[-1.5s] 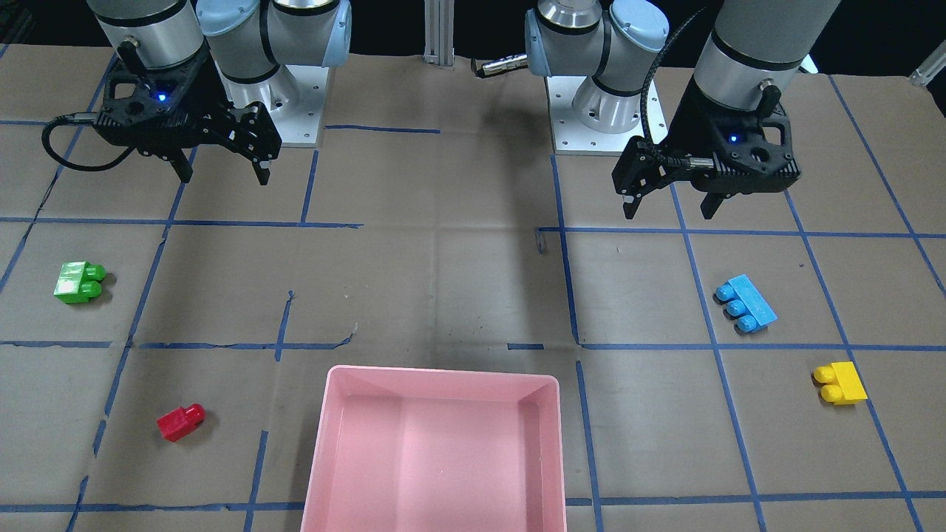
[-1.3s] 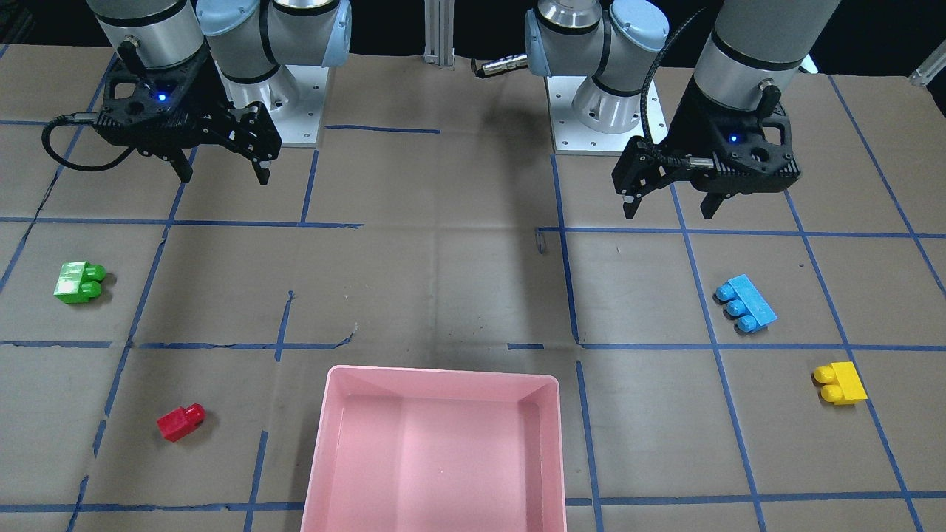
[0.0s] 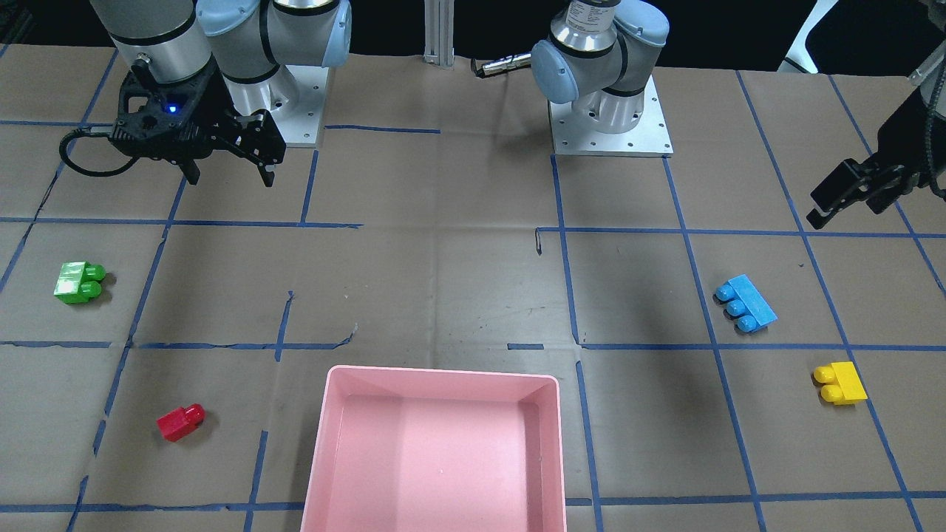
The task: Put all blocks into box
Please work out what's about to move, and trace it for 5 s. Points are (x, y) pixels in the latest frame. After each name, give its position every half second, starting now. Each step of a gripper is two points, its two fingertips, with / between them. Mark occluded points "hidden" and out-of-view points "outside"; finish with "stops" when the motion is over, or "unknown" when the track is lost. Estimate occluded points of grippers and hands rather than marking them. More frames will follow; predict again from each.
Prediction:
green block: (80, 282) (80, 282) (80, 282) (80, 282) (80, 282) (80, 282) (80, 282) (76, 283) (71, 284) (86, 289) (157, 305)
blue block: (746, 303) (746, 303) (746, 303) (746, 303) (746, 303) (746, 303) (746, 303) (746, 303) (746, 303) (759, 300) (807, 291)
robot's left gripper: (865, 211)/(810, 224) (854, 218)/(803, 231) (826, 245)/(781, 259) (810, 286)/(767, 299) (795, 311)/(754, 324) (778, 316)/(738, 328) (770, 312)/(731, 324) (769, 308)/(731, 320) (759, 313)/(733, 321) (759, 312)/(734, 320) (815, 302)/(788, 310)
robot's right gripper: (269, 178)/(201, 176) (209, 183)/(137, 183) (56, 181)/outside (42, 239)/outside (89, 265)/(30, 266) (95, 266)/(39, 269) (94, 273)/(39, 275) (99, 276)/(45, 279) (94, 278)/(56, 280) (70, 275)/(32, 276) (51, 271)/(9, 275)

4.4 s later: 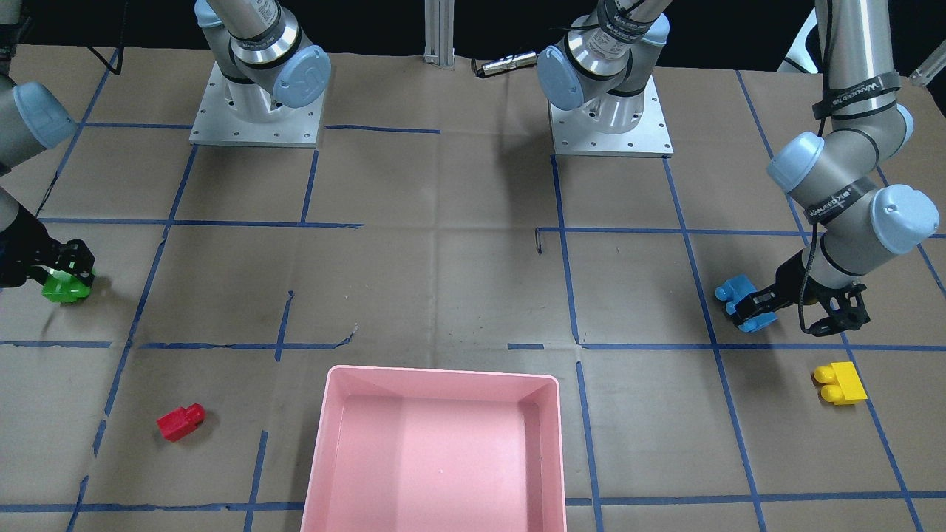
green block: (67, 285) (138, 301) (209, 317) (294, 358) (387, 412) (434, 421) (466, 426) (465, 424) (465, 420) (464, 416) (464, 412)
blue block: (746, 303) (794, 294) (842, 284) (824, 309) (772, 352) (733, 389) (661, 427) (543, 459) (518, 472) (493, 485) (475, 495)
robot's left gripper: (758, 313)/(733, 320) (792, 307)/(765, 315) (870, 293)/(838, 299) (860, 306)/(819, 308) (801, 361)/(752, 356) (753, 419)/(702, 409) (673, 458)/(623, 448) (556, 474)/(508, 471) (523, 467)/(476, 467) (561, 458)/(486, 458) (759, 412)/(680, 416)
robot's right gripper: (81, 277)/(44, 279) (44, 265)/(3, 267) (156, 298)/(117, 317) (343, 306)/(316, 339) (402, 377)/(377, 413) (427, 379)/(394, 429) (380, 375)/(334, 424) (229, 372)/(161, 405) (182, 374)/(115, 367) (192, 390)/(137, 365) (196, 414)/(153, 379)

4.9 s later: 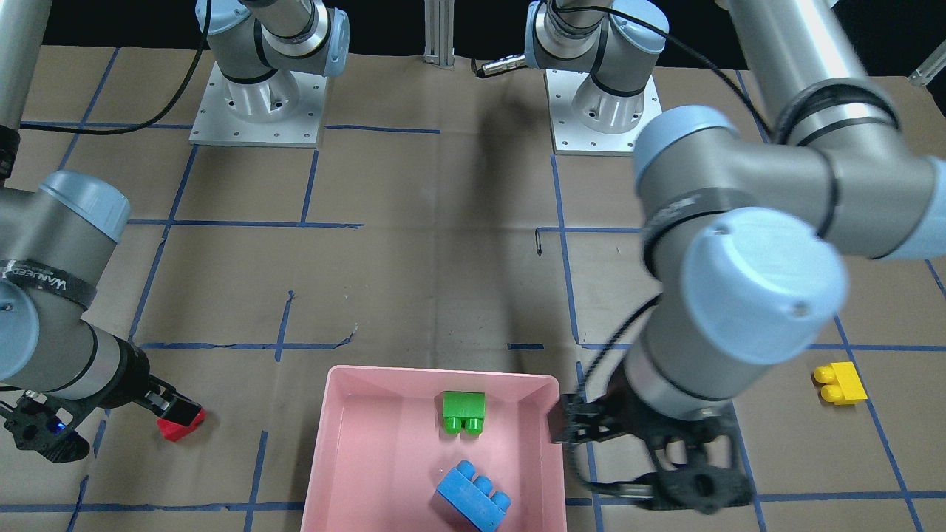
red block: (180, 423) (180, 423) (180, 423) (175, 413) (166, 397) (157, 382) (201, 400) (269, 448) (358, 467) (419, 481) (398, 486)
yellow block: (840, 383) (840, 383) (840, 383) (840, 383) (840, 383) (840, 383) (840, 383) (840, 383) (841, 384) (849, 386) (873, 386)
robot's left gripper: (698, 426)/(619, 429) (894, 372)/(819, 372) outside/(904, 337) (940, 341)/(887, 341) (896, 372)/(849, 373) (868, 396)/(822, 396) (860, 387)/(815, 387) (858, 382)/(816, 383) (855, 386)/(828, 386) (854, 386)/(834, 386) (865, 386)/(844, 386)
robot's right gripper: (194, 410)/(149, 376) (192, 426)/(150, 391) (193, 429)/(152, 394) (194, 423)/(156, 392) (189, 415)/(168, 397) (177, 383)/(159, 371) (220, 385)/(197, 377) (362, 467)/(335, 470) (446, 476)/(415, 483) (459, 442)/(391, 458) (403, 404)/(332, 415)

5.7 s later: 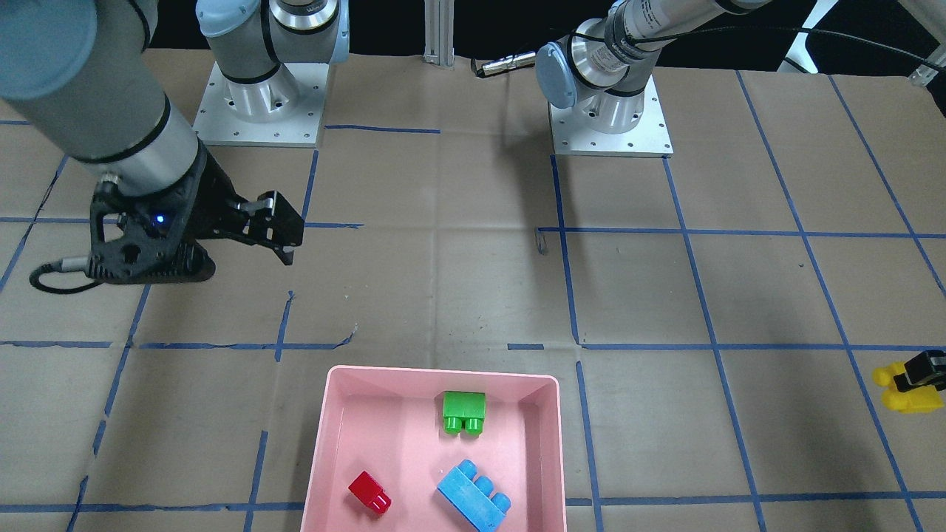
yellow block: (908, 387) (784, 411) (661, 434) (538, 458) (528, 449) (521, 439) stops
robot's left gripper: (920, 385)/(895, 384) (858, 417)/(831, 416) (690, 432)/(663, 436) (543, 449)/(516, 458) (510, 462)/(473, 475) (545, 432)/(477, 449) (643, 342)/(568, 344) (714, 243)/(640, 237) (702, 192)/(629, 185) (690, 190)/(617, 183) (692, 189)/(618, 181)
robot's right gripper: (290, 252)/(212, 255) (293, 173)/(220, 173) (298, 148)/(229, 148) (298, 148)/(229, 148) (298, 151)/(230, 151) (298, 151)/(229, 151) (297, 151)/(229, 150) (296, 150)/(226, 150) (296, 151)/(226, 150) (277, 156)/(207, 153) (232, 161)/(162, 152)

